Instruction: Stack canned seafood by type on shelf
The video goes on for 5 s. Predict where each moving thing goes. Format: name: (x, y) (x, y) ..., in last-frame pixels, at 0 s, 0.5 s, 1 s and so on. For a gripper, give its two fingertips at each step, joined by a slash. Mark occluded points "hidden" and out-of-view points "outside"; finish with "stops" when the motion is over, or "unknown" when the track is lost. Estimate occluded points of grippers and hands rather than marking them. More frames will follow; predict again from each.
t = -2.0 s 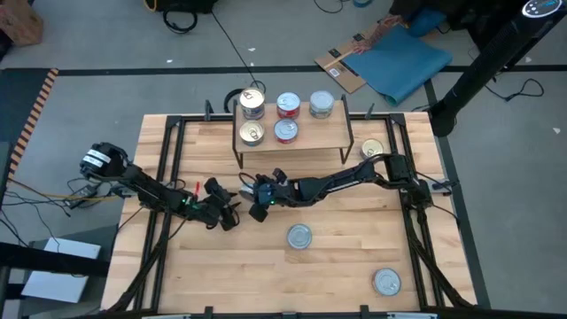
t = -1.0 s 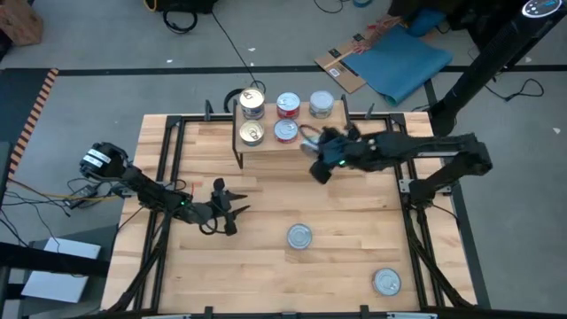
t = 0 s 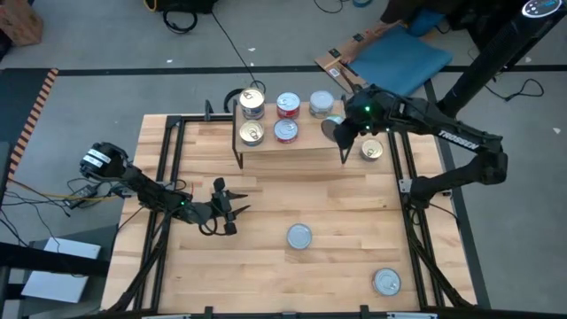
robot's right gripper: (335, 128)/(341, 124) (338, 124)/(344, 120) (325, 132)/(330, 129) (325, 126)/(335, 122) (327, 126)/(338, 123) (329, 139)/(335, 133) (338, 181)/(339, 180) (352, 199)/(352, 199) (369, 172)/(369, 172) (369, 160)/(369, 160) (374, 151)/(374, 151)

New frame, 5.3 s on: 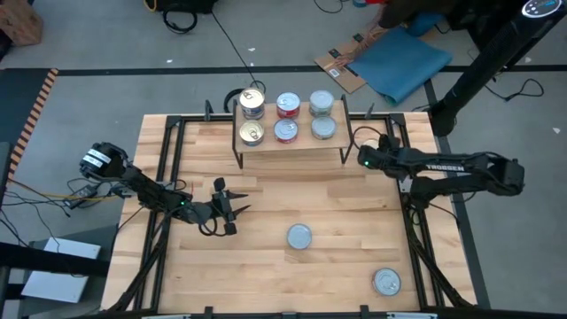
blue and pink can with gold lid: (371, 151) (373, 158) (376, 165) (374, 174) (357, 191) (340, 209) (333, 214) (333, 212) (332, 210) (332, 208) (327, 213)
robot's right gripper: (381, 152)/(381, 152) (378, 146)/(378, 146) (383, 155)/(383, 155) (386, 176)/(386, 176) (366, 194)/(366, 194) (335, 214)/(335, 214) (325, 236)/(327, 230) (330, 231)/(331, 223) (335, 224)/(336, 218) (335, 220)/(335, 219) (330, 223)/(330, 223)

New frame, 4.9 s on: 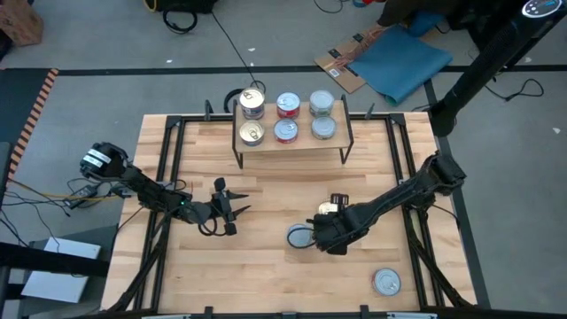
blue and pink can with gold lid: (329, 213) (312, 217) (290, 223) (278, 226) (274, 224) (273, 217) (273, 217) (274, 216) (273, 216) (264, 209) (258, 203)
robot's right gripper: (331, 223)/(331, 223) (320, 222)/(320, 222) (295, 229)/(295, 229) (282, 222)/(282, 222) (277, 222)/(277, 222) (279, 214)/(279, 213) (279, 213)/(282, 203) (278, 220)/(282, 202) (276, 225)/(280, 209) (278, 223)/(279, 216) (278, 220)/(278, 215)

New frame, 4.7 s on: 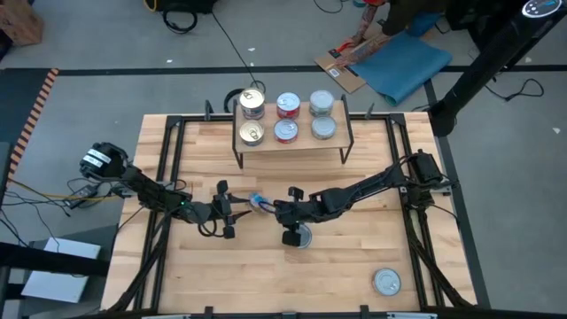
blue and pink can with gold lid: (259, 204) (257, 203) (255, 204) (253, 204) (249, 195) (244, 187) (242, 182) (239, 178) (237, 174) stops
robot's left gripper: (250, 201)/(252, 211) (251, 199)/(253, 209) (251, 197)/(253, 206) (247, 196)/(249, 205) (245, 199)/(247, 208) (242, 206)/(244, 216) (240, 206)/(242, 216) (240, 210)/(241, 219) stops
robot's right gripper: (278, 221)/(279, 218) (275, 220)/(277, 212) (259, 218)/(268, 202) (251, 213)/(262, 197) (258, 206)/(270, 192) (250, 198)/(261, 182) (243, 193)/(254, 179) (236, 189)/(247, 174) (236, 183)/(247, 170) (238, 181)/(246, 171) (240, 187)/(244, 181)

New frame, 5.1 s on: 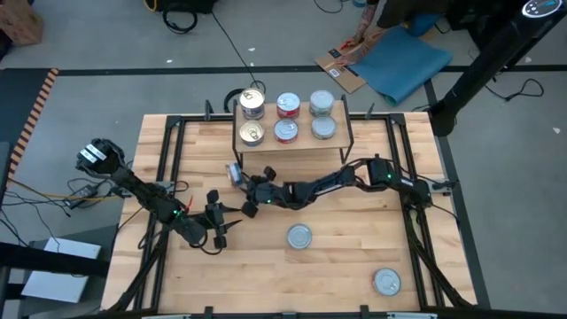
blue and pink can with gold lid: (235, 175) (236, 176) (236, 176) (236, 175) (240, 180) (242, 183) (243, 184) (242, 183) (240, 183) (235, 183) (238, 156)
robot's left gripper: (241, 211)/(242, 220) (242, 207)/(244, 216) (239, 191)/(239, 192) (231, 169)/(231, 169) (234, 174)/(234, 174) (239, 180)/(239, 180) (239, 178)/(239, 179) (238, 177)/(239, 177) (238, 176)/(239, 176) (232, 163)/(232, 163) (221, 156)/(221, 157)
robot's right gripper: (241, 189)/(245, 183) (244, 195)/(248, 189) (247, 204)/(248, 200) (246, 203)/(247, 201) (247, 202)/(247, 201) (245, 203)/(251, 195) (239, 193)/(255, 178) (236, 192)/(250, 178) (236, 188)/(243, 180) (234, 191)/(240, 184) (239, 168)/(246, 159)

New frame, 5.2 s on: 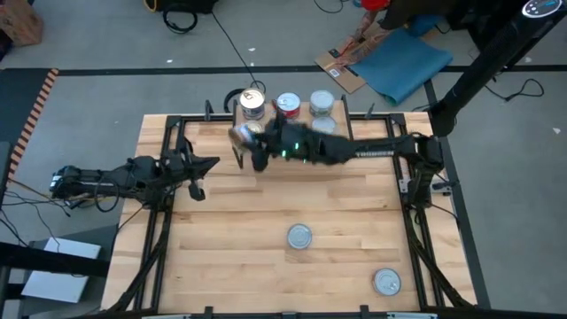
blue and pink can with gold lid: (242, 137) (246, 127) (240, 127) (241, 126) (244, 125) (247, 126) stops
robot's left gripper: (220, 159)/(220, 159) (220, 158)/(220, 159) (220, 158)/(220, 159) (220, 159)/(220, 159) (220, 159)/(220, 159) (220, 159)/(220, 160) (220, 160)/(220, 160) (220, 160)/(221, 161) (227, 170)/(227, 170) (236, 177)/(236, 178) (236, 178)/(236, 178)
robot's right gripper: (243, 144)/(250, 137) (249, 127)/(255, 124) (242, 129)/(248, 127) (243, 127)/(250, 125) (248, 127)/(258, 125) (251, 133)/(261, 130) (255, 145)/(261, 140) (284, 191)/(285, 186) (296, 242)/(295, 240) (302, 253)/(301, 246) (302, 248)/(302, 247)

